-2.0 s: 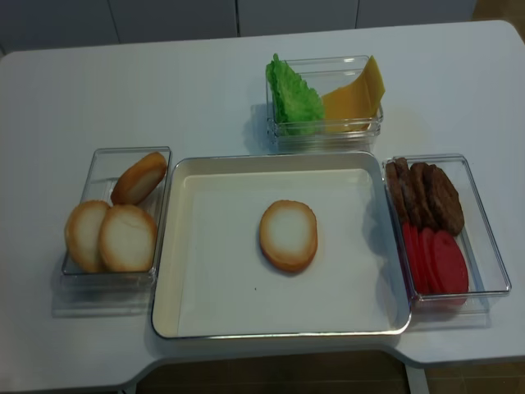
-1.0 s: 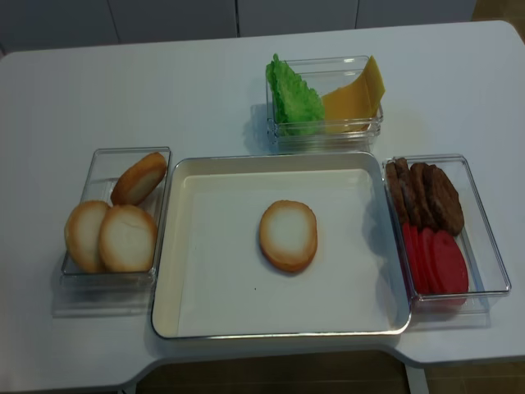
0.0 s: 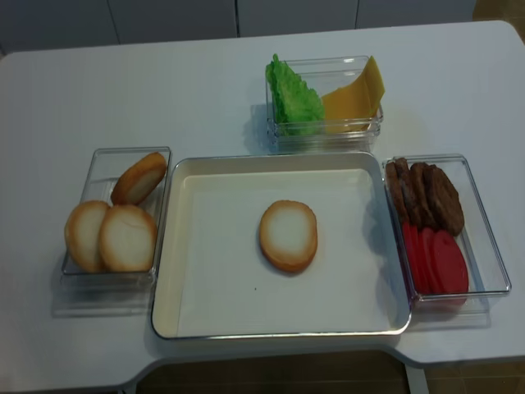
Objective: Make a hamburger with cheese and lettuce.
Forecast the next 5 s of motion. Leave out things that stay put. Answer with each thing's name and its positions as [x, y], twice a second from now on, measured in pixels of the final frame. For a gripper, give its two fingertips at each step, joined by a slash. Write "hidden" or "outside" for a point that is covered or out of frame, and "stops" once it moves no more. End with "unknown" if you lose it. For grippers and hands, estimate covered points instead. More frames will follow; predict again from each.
black robot gripper: outside outside outside outside outside [326, 27]/[323, 13] [303, 57]/[299, 43] [286, 69]/[279, 54] [279, 74]/[274, 59] [282, 76]/[277, 62] [284, 86]/[280, 73]

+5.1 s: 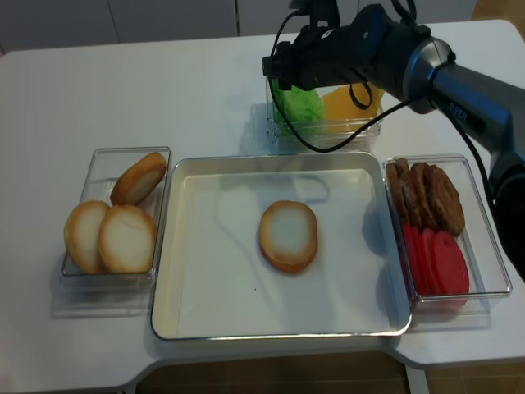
green lettuce leaf: [292, 93] [292, 93] [292, 93] [290, 92] [287, 86] [286, 71] [284, 56] [303, 56] [332, 72] [349, 131] [337, 186]
black robot gripper: [285, 89]/[280, 76] [287, 86]/[278, 75] [287, 81]/[277, 70] [287, 78]/[280, 71] [286, 67]/[282, 64] [287, 47]/[282, 44] [288, 27]/[283, 25] [309, 16]/[304, 14] [334, 24]/[329, 22] [348, 86]/[342, 84] [338, 149]/[332, 147]

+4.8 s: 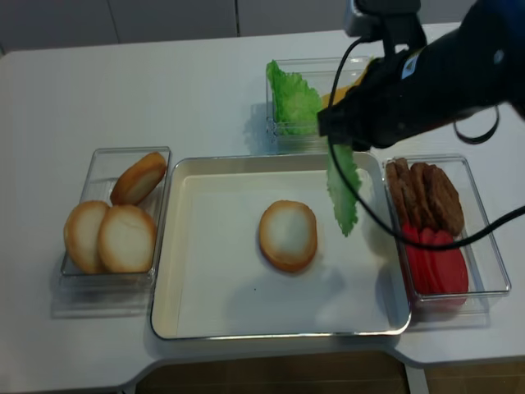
green lettuce leaf: [343, 183] [325, 193] [323, 197] [327, 195] [319, 193] [311, 196] [303, 203] [296, 210] [294, 224] [284, 235] [282, 237]
black robot gripper: [344, 145]/[338, 143] [326, 158]/[320, 156] [322, 166]/[316, 163] [324, 165]/[319, 163] [316, 160]/[310, 158] [308, 161]/[302, 158] [296, 168]/[291, 166] [285, 176]/[280, 175] [279, 194]/[274, 193] [283, 193]/[271, 200] [287, 198]/[273, 207]

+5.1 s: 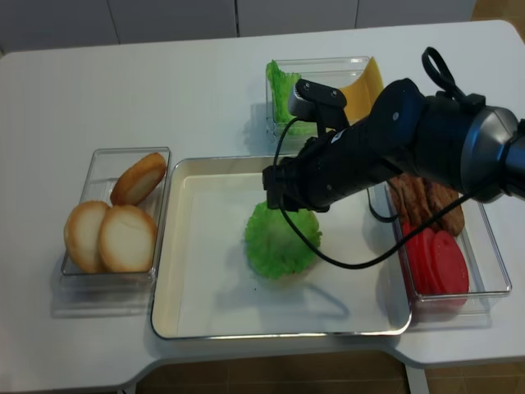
black robot gripper: [288, 199]/[273, 208] [334, 211]/[319, 212] [411, 170]/[396, 172] [471, 203]/[455, 206] [513, 321]/[497, 321] outside outside outside outside outside outside

